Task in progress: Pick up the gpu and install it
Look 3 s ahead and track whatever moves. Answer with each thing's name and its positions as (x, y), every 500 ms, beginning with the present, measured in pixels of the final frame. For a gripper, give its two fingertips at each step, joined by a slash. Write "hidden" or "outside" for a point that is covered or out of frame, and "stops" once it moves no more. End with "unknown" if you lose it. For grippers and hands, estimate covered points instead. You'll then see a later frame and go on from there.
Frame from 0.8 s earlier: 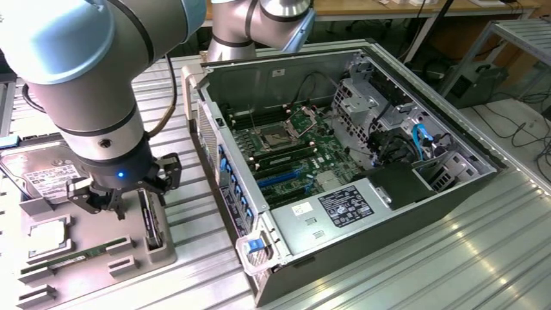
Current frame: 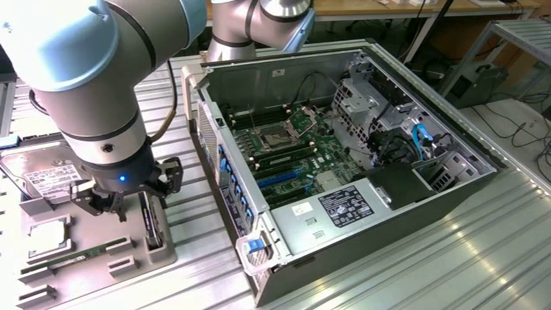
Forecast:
gripper: (162, 205)/(126, 216) (163, 207)/(128, 217) (164, 208)/(128, 218) (164, 208)/(131, 217) (162, 209)/(136, 216) (161, 209)/(138, 216) (157, 211)/(142, 215)

